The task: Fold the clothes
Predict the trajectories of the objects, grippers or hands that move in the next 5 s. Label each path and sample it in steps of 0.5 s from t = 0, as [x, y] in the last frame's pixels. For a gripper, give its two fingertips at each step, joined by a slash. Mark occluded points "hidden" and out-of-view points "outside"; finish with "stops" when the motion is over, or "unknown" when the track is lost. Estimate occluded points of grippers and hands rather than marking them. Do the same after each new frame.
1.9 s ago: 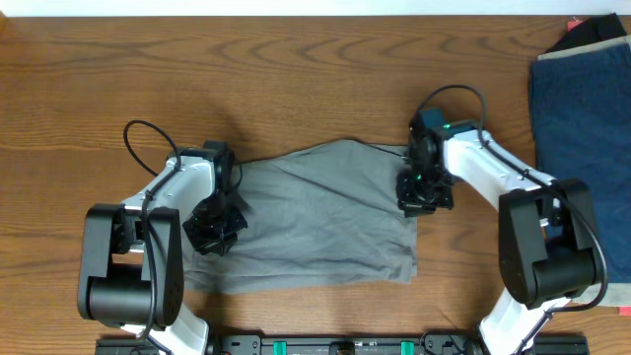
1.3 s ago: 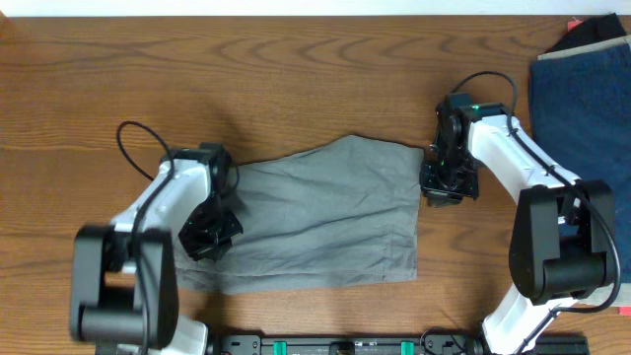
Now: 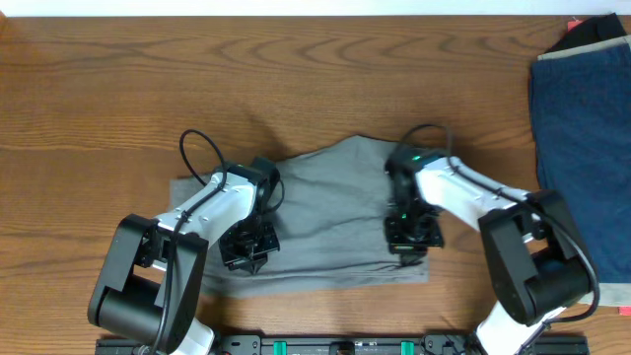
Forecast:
grey shorts: [308, 220] [317, 221] [317, 221] [317, 221] [319, 224] [362, 217] [406, 206] [416, 204] stops
robot's left gripper: [254, 271]/[256, 270] [247, 261]/[257, 258] [219, 258]/[267, 244] [219, 257]/[266, 243] [219, 255]/[267, 242] [219, 255]/[267, 242] [220, 253]/[268, 240] [221, 252]/[268, 238] [221, 253]/[268, 239] [251, 232]/[294, 220] [290, 221]/[328, 209]
robot's right gripper: [402, 264]/[402, 264] [441, 211]/[461, 216] [424, 186]/[468, 196] [404, 207]/[441, 216] [411, 226]/[411, 226] [470, 208]/[470, 208] [515, 170]/[515, 170] [506, 165]/[506, 165] [496, 172]/[543, 195] [490, 170]/[536, 196] [486, 171]/[532, 197]

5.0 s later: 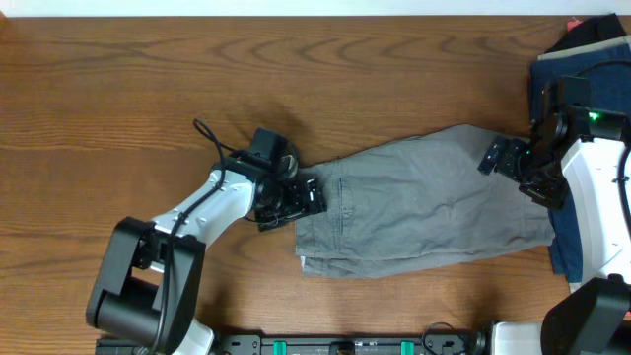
grey shorts: [419, 205] [423, 206] [362, 216] [300, 206] [292, 195] [311, 193] [308, 192] [306, 191] [320, 191] [334, 191] [341, 188]
robot's left gripper: [290, 221]/[328, 209] [313, 225]/[314, 225] [262, 244]/[263, 243] [188, 193]/[189, 193] [218, 182]/[219, 181] [289, 175]/[291, 175] [261, 181]/[262, 181] [218, 168]/[219, 167] [239, 165]/[241, 164] [307, 165]/[308, 165] [352, 177]/[353, 178]

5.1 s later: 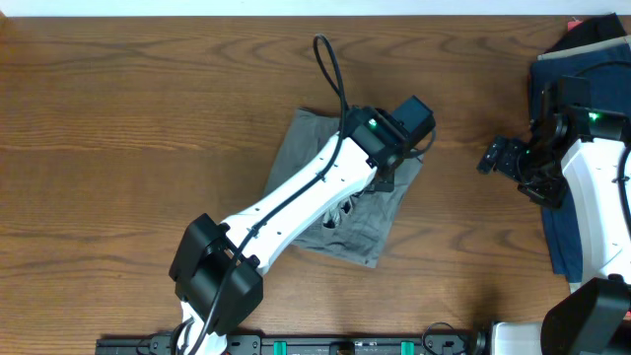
grey shorts: [342, 187] [344, 189] [347, 190] [348, 191] [348, 191] [348, 191] [348, 191] [349, 196] [350, 202] stops
robot's left gripper: [357, 179]/[358, 179] [368, 192]/[370, 192] [371, 201]/[384, 203] [357, 164]/[371, 164] [375, 150]/[392, 150] [376, 165]/[389, 165] [349, 175]/[380, 177] [366, 239]/[393, 243] [382, 244]/[408, 250] [277, 172]/[326, 169] [251, 179]/[290, 169]

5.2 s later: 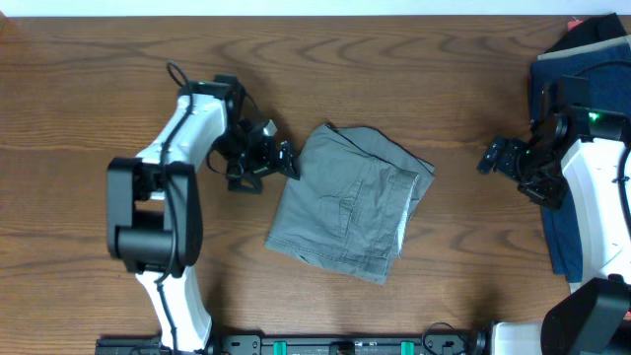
grey shorts: [350, 202] [358, 201] [337, 190] [239, 156] [159, 173] [123, 164] [157, 91] [165, 74] [164, 76] [158, 65] [156, 60]
robot's left gripper: [264, 190]/[300, 179] [301, 193]/[326, 190] [300, 179]/[301, 179] [158, 177]/[159, 175] [84, 244]/[80, 227] [115, 230]/[109, 190] [154, 131]/[149, 92] [184, 130]/[187, 94] [190, 129]/[193, 122] [182, 108]/[182, 107] [178, 97]/[180, 95]

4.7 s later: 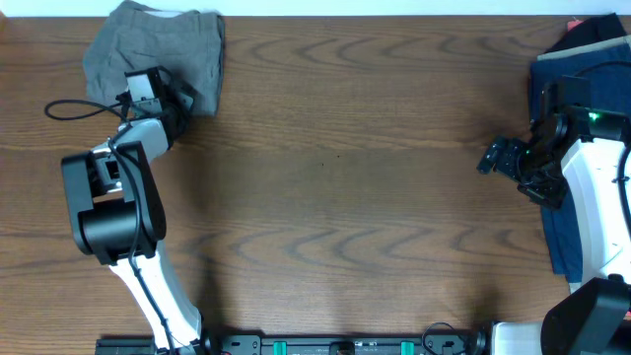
robot's left gripper: [180, 101]/[180, 100] [176, 99]/[183, 85] [167, 138]/[187, 108] [160, 188]/[189, 155] [172, 240]/[212, 209] [171, 241]/[211, 211] [170, 245]/[211, 214] [180, 207]/[221, 196] [179, 202]/[221, 195] [173, 201]/[222, 198] [172, 200]/[222, 199]

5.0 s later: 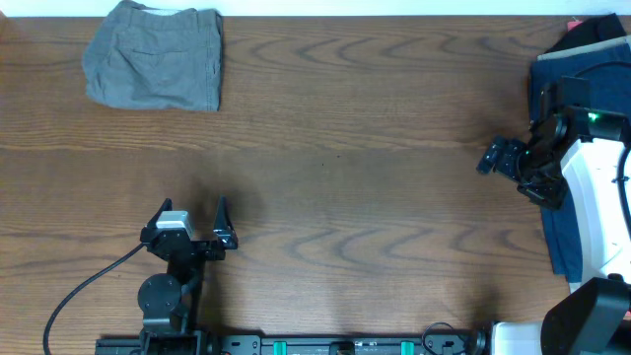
robot's right gripper: [484, 171]/[529, 197] [484, 171]/[529, 197] [485, 170]/[530, 197] [510, 161]/[560, 191] [523, 189]/[578, 214] [467, 212]/[511, 224] [463, 201]/[512, 202] [450, 198]/[505, 189] stops

